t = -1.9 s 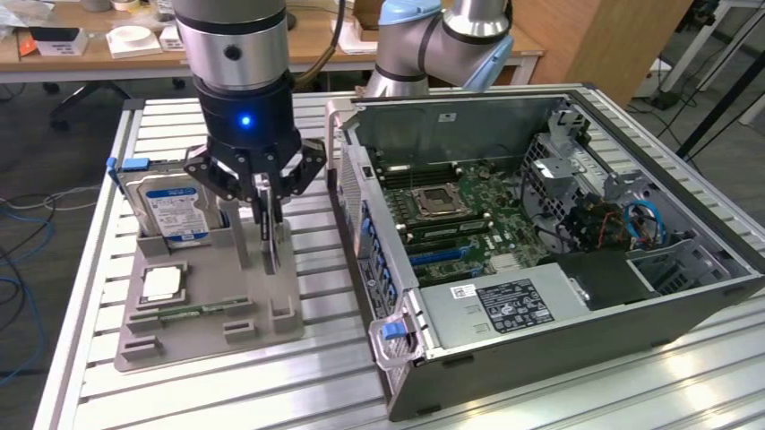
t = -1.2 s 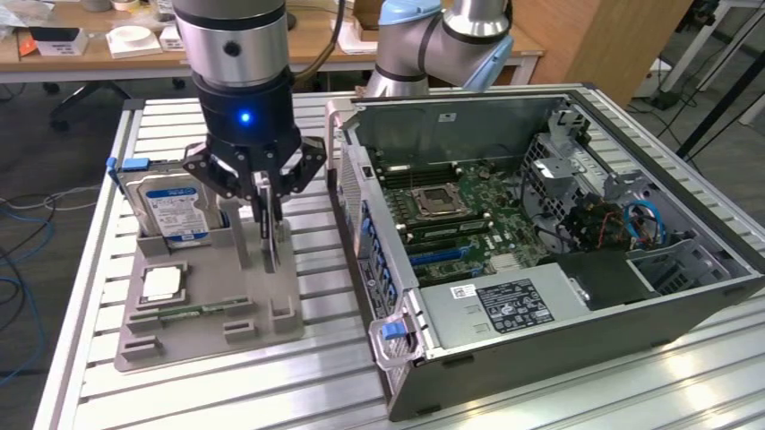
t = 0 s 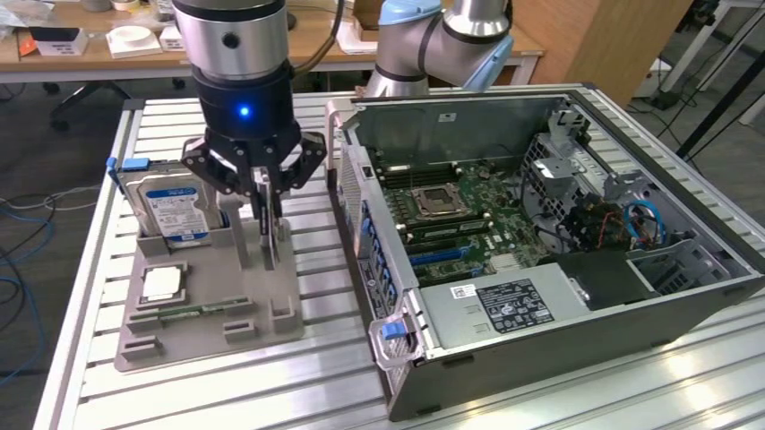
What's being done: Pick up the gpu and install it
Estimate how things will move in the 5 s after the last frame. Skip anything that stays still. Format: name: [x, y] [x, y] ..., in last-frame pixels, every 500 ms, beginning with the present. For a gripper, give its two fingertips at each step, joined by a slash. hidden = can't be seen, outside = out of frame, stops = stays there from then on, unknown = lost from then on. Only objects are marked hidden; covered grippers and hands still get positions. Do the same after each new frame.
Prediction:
graphics card: [268, 219] [267, 217] [267, 215] [267, 214] [266, 212] [266, 210] [266, 208] stops

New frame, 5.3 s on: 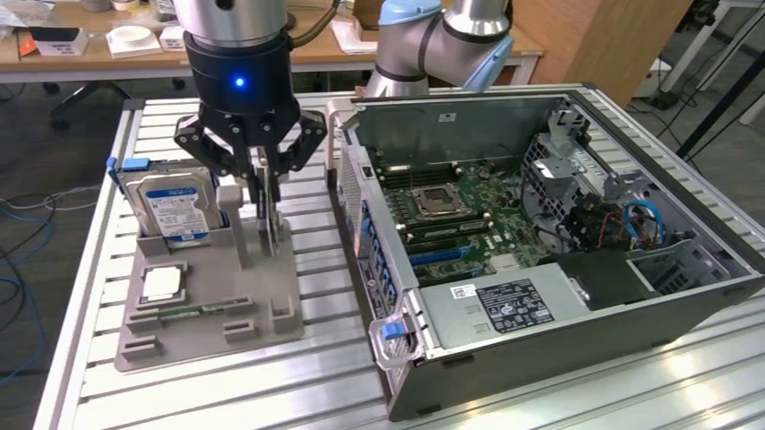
graphics card: [265, 203] [265, 201] [265, 201] [265, 201] [265, 199] [265, 198] [264, 196] [264, 193] [264, 190] [263, 187] [262, 183]
black two-finger gripper: [255, 203]/[276, 201] [254, 203]/[276, 200] [253, 202]/[276, 199] [253, 202]/[276, 199] [253, 201]/[276, 198] [253, 199]/[276, 197] [253, 197]/[276, 195] [252, 196]/[275, 193] [252, 192]/[275, 190] [251, 189]/[274, 187] [250, 186]/[274, 183]

